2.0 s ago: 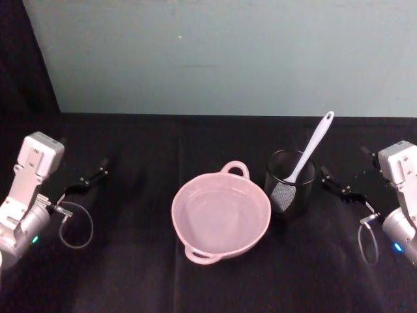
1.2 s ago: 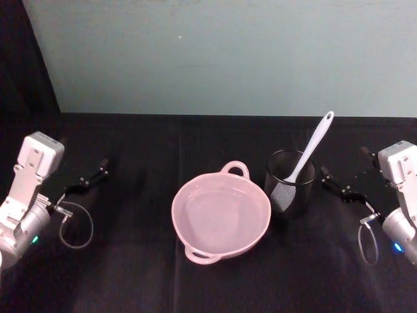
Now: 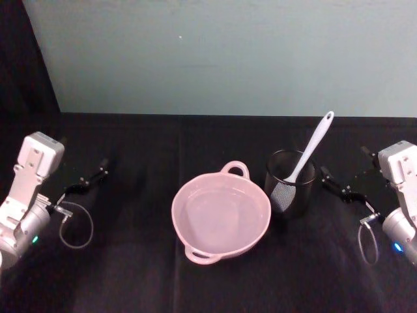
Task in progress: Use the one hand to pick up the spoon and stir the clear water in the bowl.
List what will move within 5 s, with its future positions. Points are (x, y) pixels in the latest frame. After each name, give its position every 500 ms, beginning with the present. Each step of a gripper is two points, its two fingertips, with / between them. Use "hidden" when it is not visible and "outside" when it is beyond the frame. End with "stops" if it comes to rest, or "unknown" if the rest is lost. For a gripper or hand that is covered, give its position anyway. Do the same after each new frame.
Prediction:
white silicone spatula: (302, 162) (302, 162) (302, 162) (302, 162) (302, 162) (302, 162) (302, 162) (302, 162) (302, 162) (303, 159) (304, 142)
robot's right gripper: (325, 172)/(362, 153) (325, 173)/(362, 153) (325, 172)/(362, 153) (325, 172)/(362, 153) (332, 172)/(371, 156) (334, 160)/(369, 154) (323, 137)/(345, 145) (309, 128)/(326, 138) (310, 128)/(321, 134) (320, 128)/(323, 130) (318, 109)/(322, 108)

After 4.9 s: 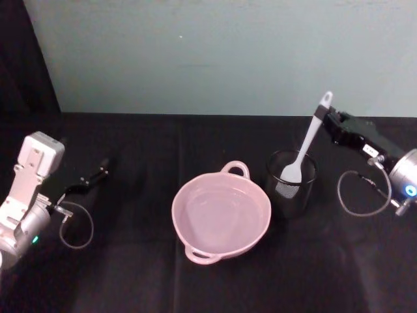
white silicone spatula: (304, 147) (302, 125) (302, 118) (302, 118) (302, 118) (297, 117) (241, 143) (213, 161) (202, 173) (208, 172) (228, 167)
robot's right gripper: (319, 114)/(323, 114) (309, 90)/(314, 88) (308, 84)/(312, 81) (308, 84)/(312, 81) (308, 84)/(312, 81) (302, 83)/(307, 80) (234, 103)/(238, 99) (213, 144)/(217, 140) (202, 152)/(206, 148) (201, 143)/(204, 139) (239, 132)/(243, 129)

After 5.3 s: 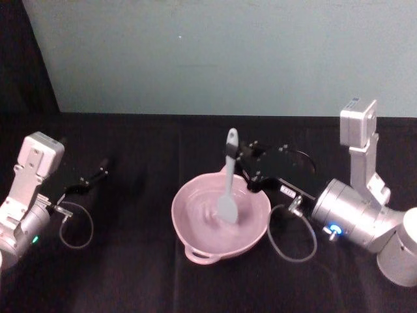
white silicone spatula: (229, 178) (199, 183) (217, 162) (234, 166) (217, 169) (201, 168) (226, 155) (239, 164) (212, 182) (212, 172) (231, 165)
robot's right gripper: (230, 150)/(234, 146) (199, 154)/(203, 150) (214, 135)/(218, 132) (240, 133)/(244, 130) (207, 156)/(211, 152) (197, 140)/(201, 136) (228, 124)/(232, 121) (243, 137)/(248, 133) (207, 158)/(211, 154) (206, 143)/(210, 140) (241, 131)/(246, 128)

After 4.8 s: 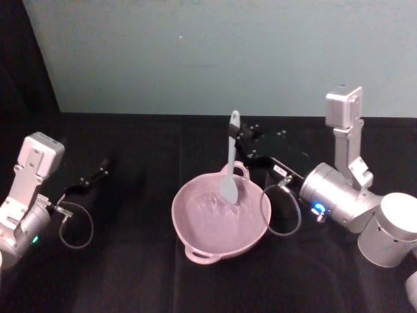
white silicone spatula: (231, 160) (232, 173) (214, 182) (214, 169) (238, 162) (218, 185) (222, 175) (227, 164) (235, 171) (213, 186) (205, 174)
robot's right gripper: (232, 131)/(236, 128) (232, 146)/(236, 142) (203, 163)/(207, 159) (214, 141)/(218, 138) (239, 134)/(244, 131) (217, 158)/(221, 155) (197, 160)/(201, 156) (221, 136)/(225, 133) (238, 141)/(243, 138) (206, 163)/(210, 159) (197, 149)/(201, 145)

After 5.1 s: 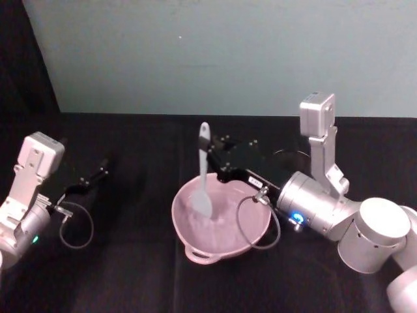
white silicone spatula: (203, 172) (201, 177) (199, 182) (196, 187) (207, 162) (229, 129) (258, 119) (288, 114) (294, 125) (294, 140) (293, 155)
robot's right gripper: (201, 145)/(205, 141) (239, 134)/(243, 131) (228, 148)/(233, 145) (194, 159)/(198, 155) (207, 131)/(211, 127) (232, 97)/(237, 93) (264, 75)/(269, 71) (298, 76)/(303, 74) (303, 98)/(308, 96) (304, 115)/(307, 114) (304, 122)/(307, 121)

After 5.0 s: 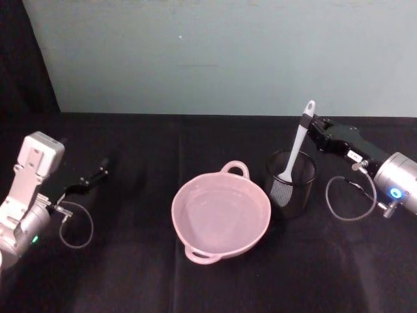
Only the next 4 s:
white silicone spatula: (293, 155) (293, 157) (297, 158) (302, 160) stops
robot's right gripper: (304, 122)/(307, 121) (304, 124)/(307, 123) (304, 133)/(316, 132) (305, 142)/(329, 140) (329, 151)/(364, 140) (334, 161)/(372, 145) (326, 170)/(363, 154) stops

